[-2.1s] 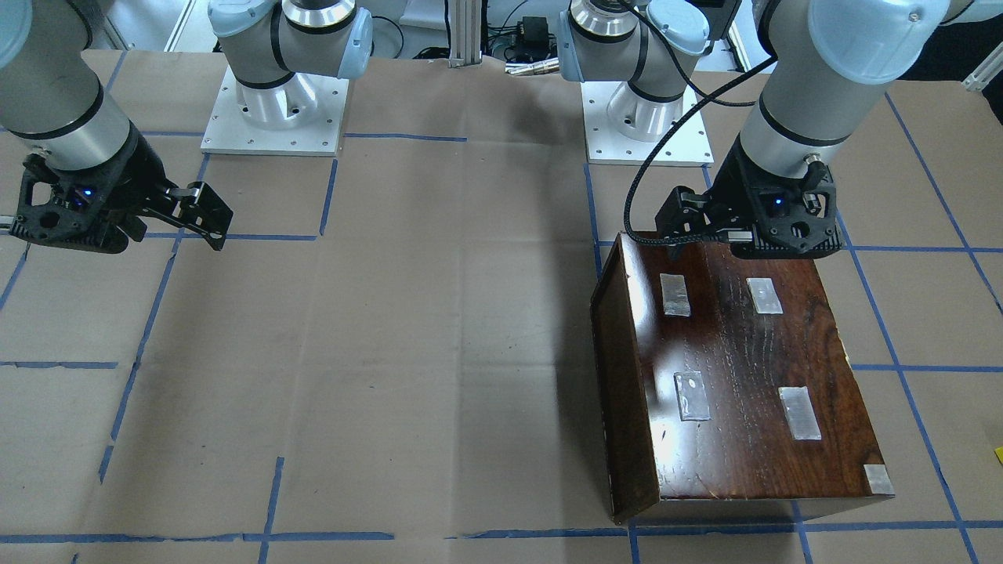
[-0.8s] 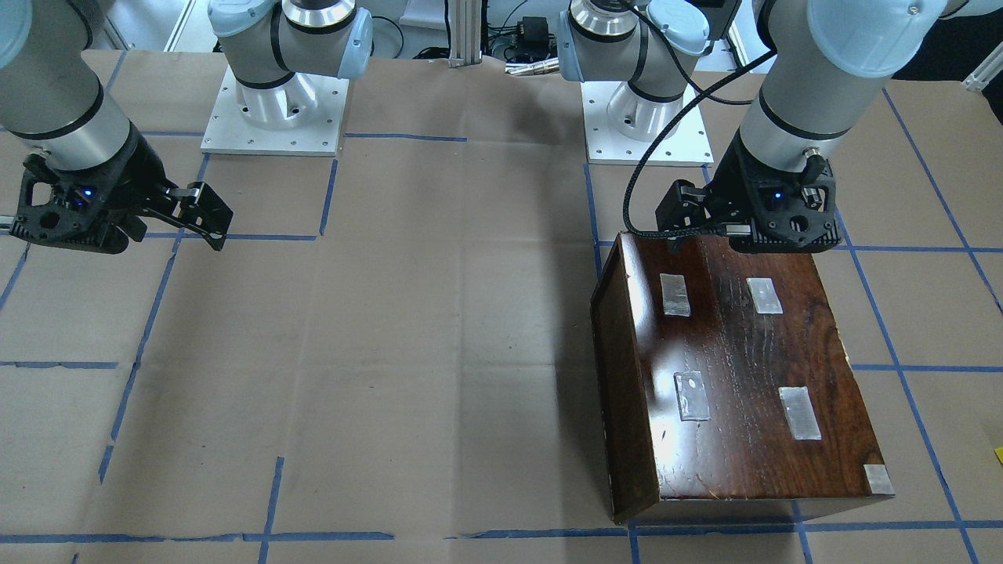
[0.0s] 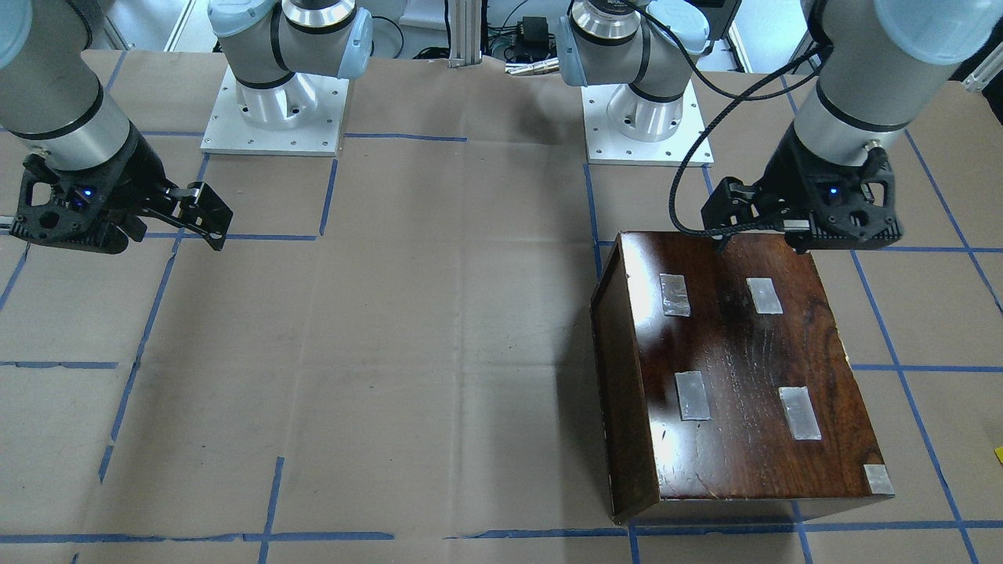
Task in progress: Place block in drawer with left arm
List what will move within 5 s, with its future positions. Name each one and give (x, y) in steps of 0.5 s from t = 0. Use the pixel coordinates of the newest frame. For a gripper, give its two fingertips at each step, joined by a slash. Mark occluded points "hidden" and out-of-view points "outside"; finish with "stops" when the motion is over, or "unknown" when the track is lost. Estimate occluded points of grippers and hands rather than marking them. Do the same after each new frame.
light wooden drawer: hidden hidden hidden hidden hidden hidden hidden hidden (786, 376) (804, 374) (822, 373)
robot's left gripper: (795, 249)/(719, 249) (887, 273)/(816, 273) (933, 332)/(870, 328) (907, 373)/(863, 364) (891, 376)/(850, 368) (877, 373)/(837, 365) (868, 373)/(830, 365) (866, 373)/(827, 365) (877, 364)/(835, 357) (897, 361)/(855, 355) (922, 360)/(881, 357)

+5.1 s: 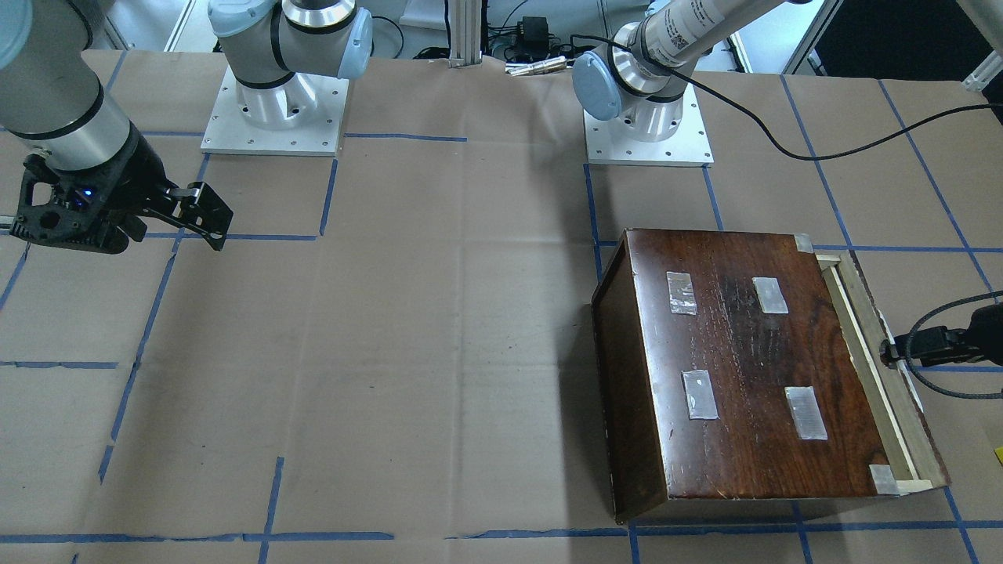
light wooden drawer: (824, 373) (846, 374) (865, 374) (870, 375) stops
robot's left gripper: (926, 360)/(885, 357) (951, 356)/(911, 354) (974, 352)/(929, 350) (984, 352)/(938, 349) outside/(985, 377) outside outside outside outside outside outside/(980, 325)

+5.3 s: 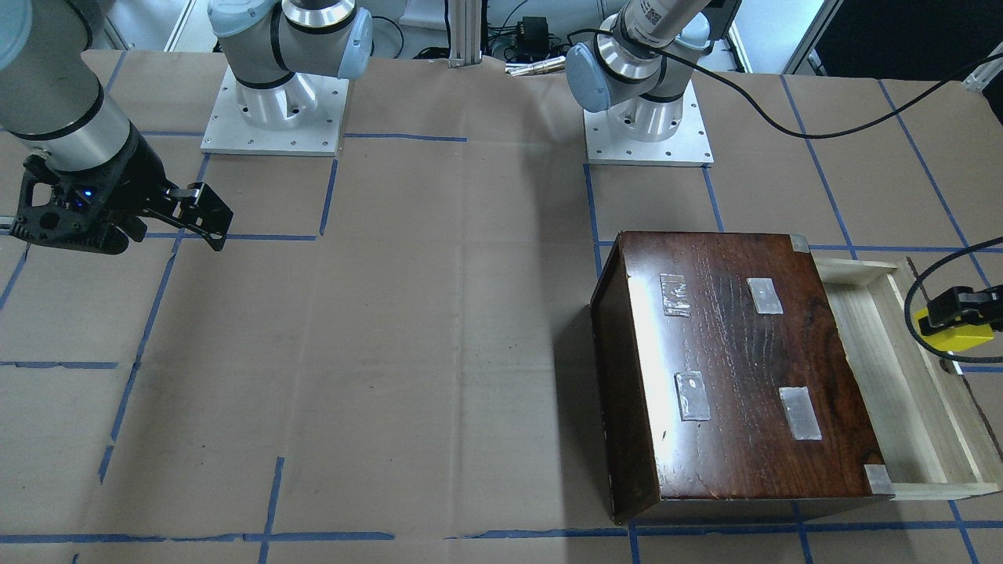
yellow block: (954, 329) (896, 349) (880, 354) stops
robot's left gripper: (953, 333)/(915, 330) (899, 354)/(864, 351) (883, 358)/(849, 355) (880, 361)/(846, 357) (900, 361)/(852, 356) (930, 347)/(869, 341) (931, 318)/(859, 310) (818, 277)/(744, 271) (716, 232)/(643, 231) (685, 214)/(613, 209) (686, 211)/(615, 206)

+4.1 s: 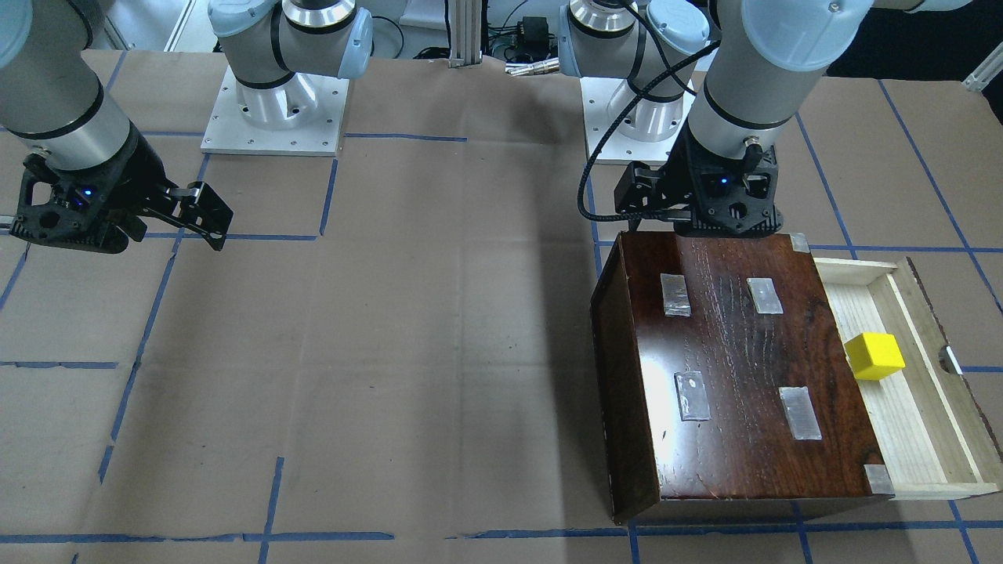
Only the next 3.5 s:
robot's left gripper: (704, 227)/(632, 225) (685, 213)/(614, 208) (687, 210)/(615, 205) (693, 209)/(621, 206) stops

